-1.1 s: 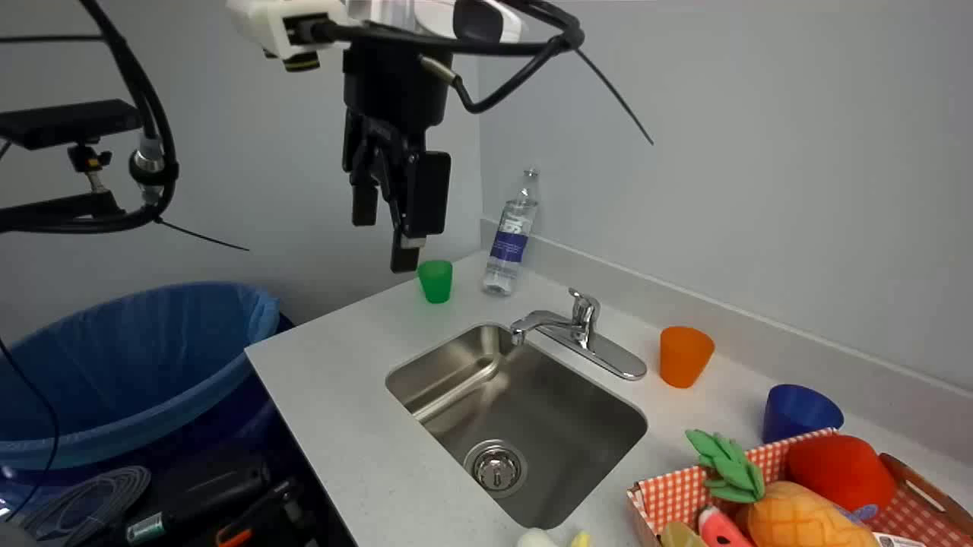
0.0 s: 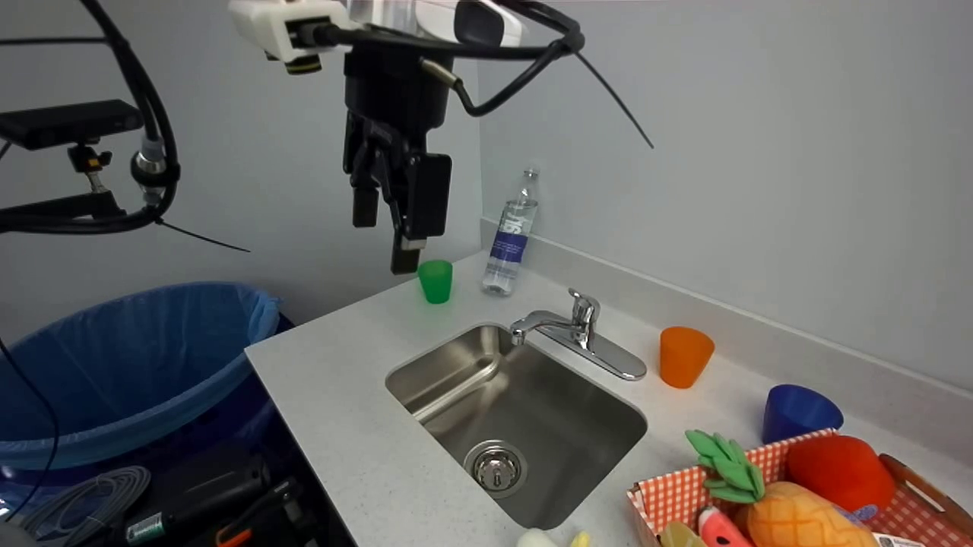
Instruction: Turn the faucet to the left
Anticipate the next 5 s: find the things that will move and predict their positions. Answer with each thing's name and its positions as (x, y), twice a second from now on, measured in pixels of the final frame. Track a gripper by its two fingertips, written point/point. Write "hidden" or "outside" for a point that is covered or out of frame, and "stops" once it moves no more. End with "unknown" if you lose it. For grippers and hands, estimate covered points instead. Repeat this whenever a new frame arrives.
chrome faucet spout: (544, 325) (544, 325) (544, 325) (544, 325) (544, 325) (544, 325) (544, 324) (538, 320) (533, 315) stops
gripper: (404, 272)/(368, 230) (404, 272)/(368, 230) (441, 282)/(402, 241) (513, 324)/(472, 283) (559, 364)/(516, 326) (583, 381)/(538, 348) (608, 373)/(581, 356) (534, 351)/(534, 351) (510, 331)/(510, 331) (499, 317)/(498, 317) (520, 315)/(520, 315)

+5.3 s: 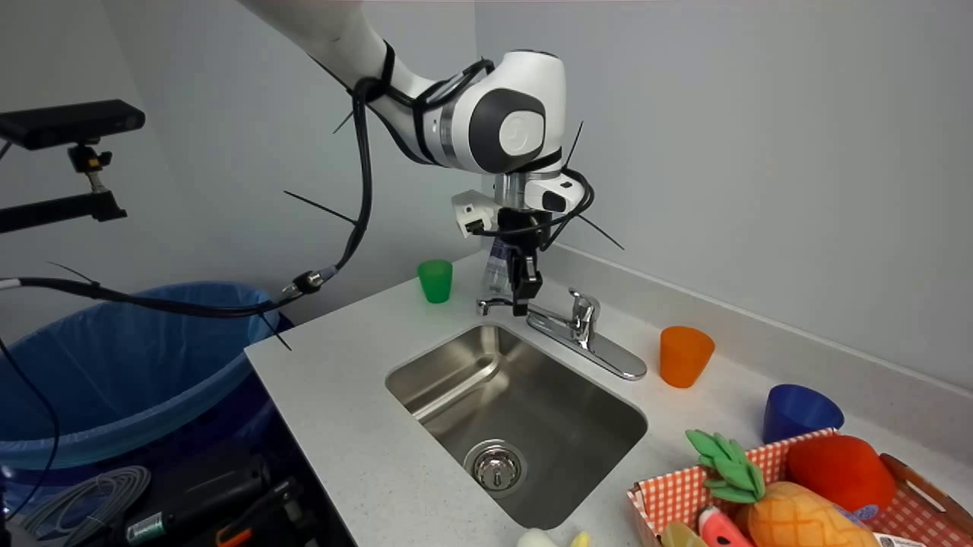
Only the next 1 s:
gripper: (521, 316)/(521, 316) (506, 316)/(506, 316) (487, 314)/(486, 314)

